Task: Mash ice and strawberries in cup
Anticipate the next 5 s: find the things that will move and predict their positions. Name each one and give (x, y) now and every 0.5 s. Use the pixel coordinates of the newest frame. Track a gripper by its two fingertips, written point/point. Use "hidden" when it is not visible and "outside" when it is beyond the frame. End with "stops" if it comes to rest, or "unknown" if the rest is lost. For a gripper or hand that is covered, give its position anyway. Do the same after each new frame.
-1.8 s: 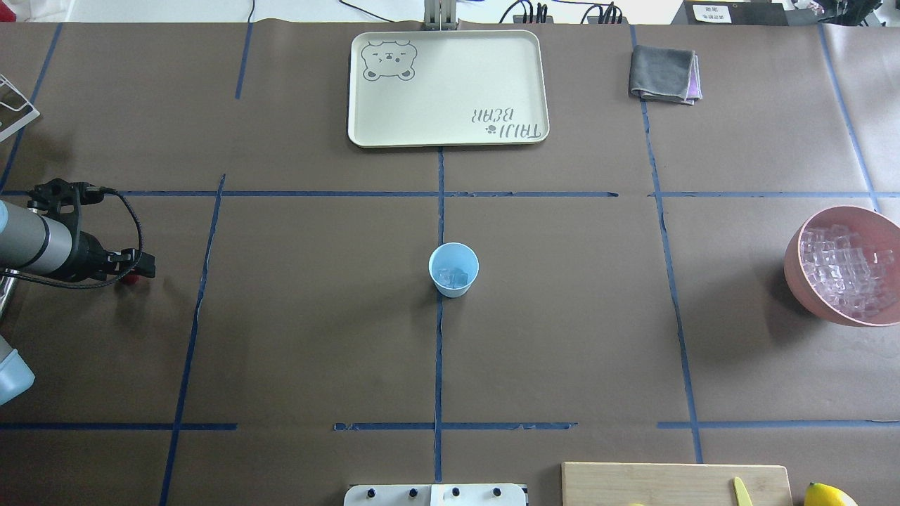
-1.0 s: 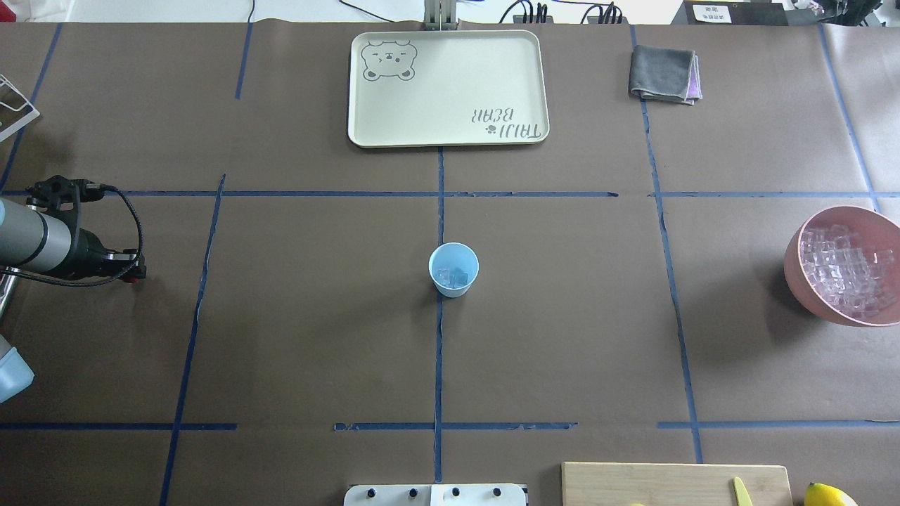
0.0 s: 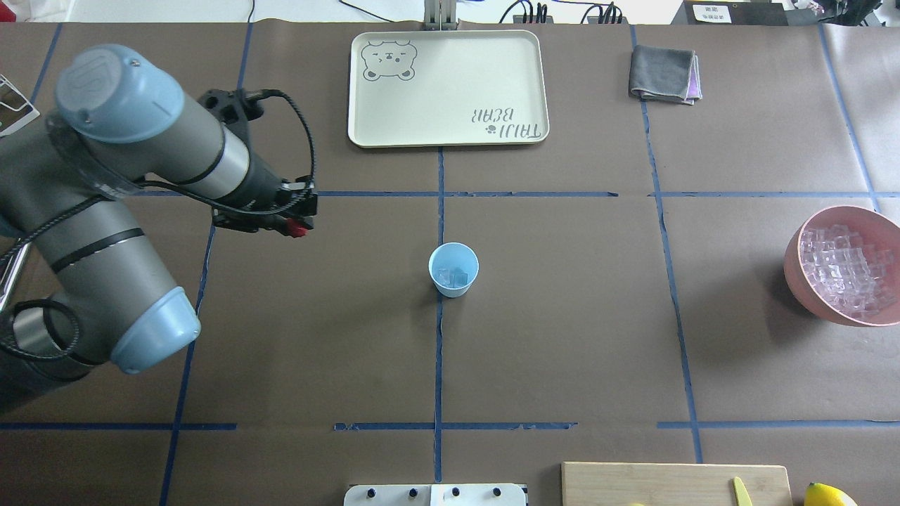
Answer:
red strawberry: (295, 228) (417, 247) (442, 252) (451, 252) (456, 264) stops
robot's left gripper: (319, 234)/(339, 228) (422, 252)/(442, 244) (439, 255)/(458, 247) (441, 254)/(460, 246) (429, 255)/(473, 241) (412, 248)/(467, 232) (316, 223)/(374, 216) (175, 200)/(238, 205) (34, 199)/(99, 208) outside/(30, 239) outside/(23, 248)

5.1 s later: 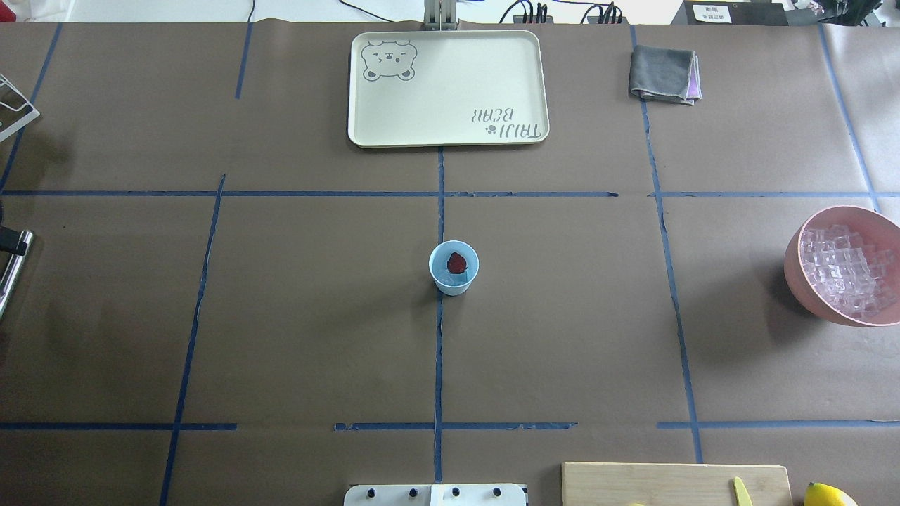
steel muddler with black tip: (6, 290) (6, 290) (6, 290) (6, 290) (8, 286) (30, 253) (51, 219) (91, 187) (168, 157) (218, 144) (254, 141)
robot's left gripper: outside/(25, 249) outside/(31, 245) outside/(38, 243) (2, 255)/(50, 254) (10, 258)/(47, 258) (24, 254)/(39, 254) (40, 210)/(54, 210) (92, 135)/(106, 138) (168, 100)/(183, 103) (203, 95)/(218, 102) (247, 99)/(264, 109)

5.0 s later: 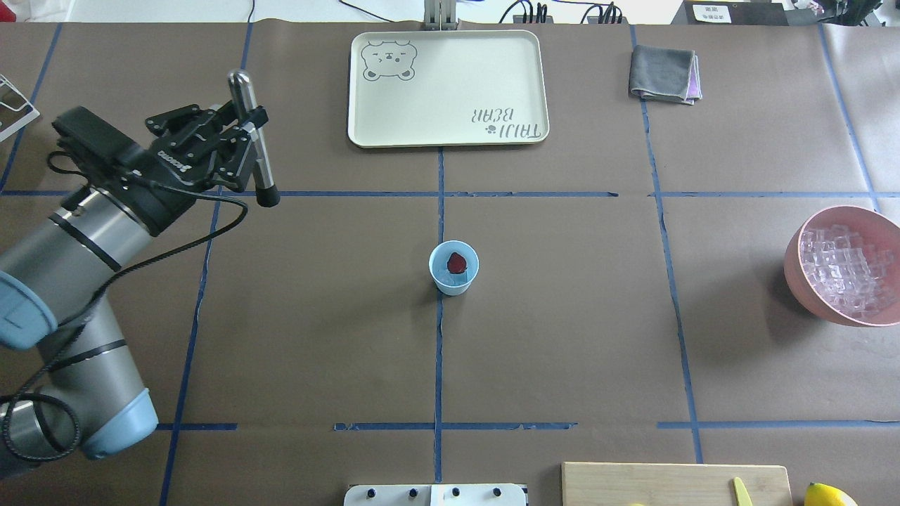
steel muddler with black tip: (255, 141) (330, 154) (400, 184) (417, 190) (434, 196) (451, 202) (451, 206) (452, 209) (452, 224) stops
robot's left gripper: (248, 99)/(265, 109) (324, 112)/(341, 122) (395, 144)/(412, 155) (425, 165)/(441, 176) (440, 165)/(456, 176) (450, 163)/(466, 173) (447, 167)/(463, 177) (450, 173)/(465, 183) (451, 188)/(466, 197) stops

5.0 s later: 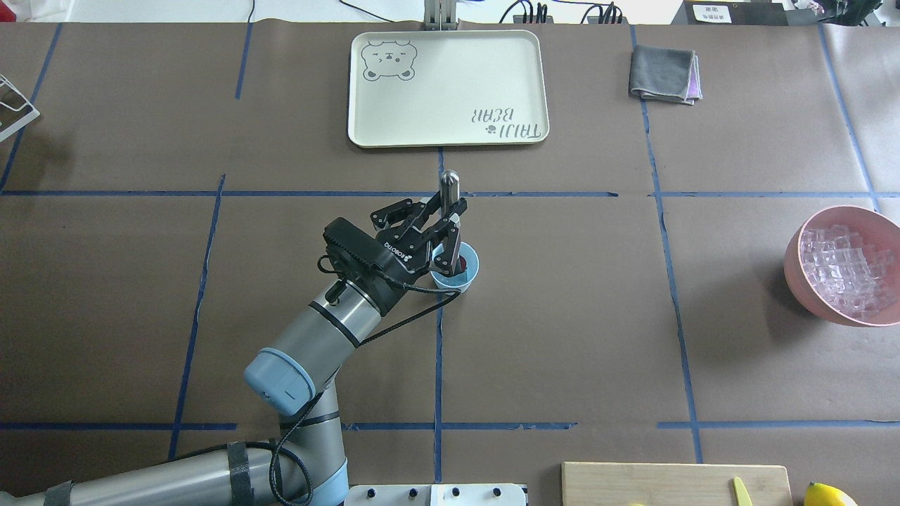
steel muddler with black tip: (450, 226) (450, 200) (429, 167) (333, 131) (211, 163) (128, 187) (33, 236) (11, 252) (0, 262) (0, 265) (3, 274)
robot's left gripper: (449, 189)/(464, 198) (446, 161)/(462, 171) (423, 124)/(439, 132) (329, 89)/(342, 90) (208, 127)/(218, 123) (99, 158)/(110, 152) (37, 207)/(50, 203) (4, 227)/(20, 226) outside/(5, 231) outside/(6, 232) outside/(14, 234)

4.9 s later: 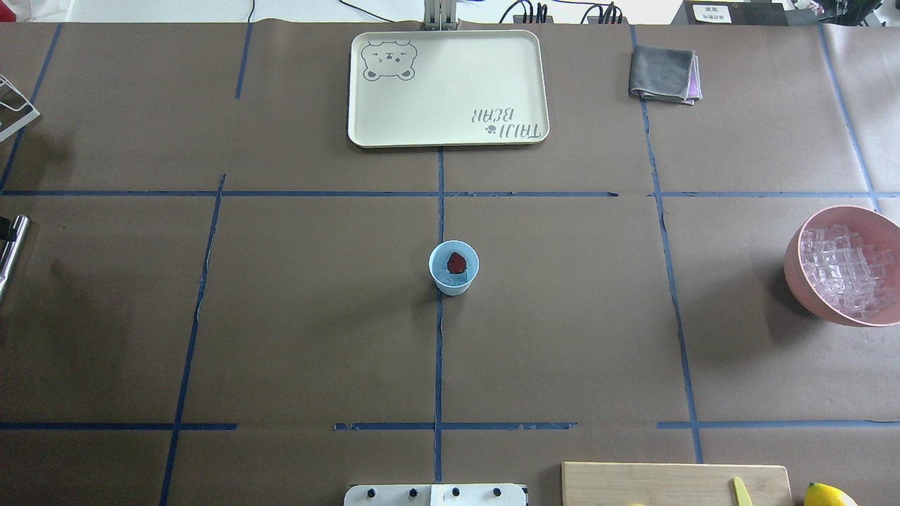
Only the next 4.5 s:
robot's left gripper: outside/(13, 234) outside/(16, 235) outside outside outside stops

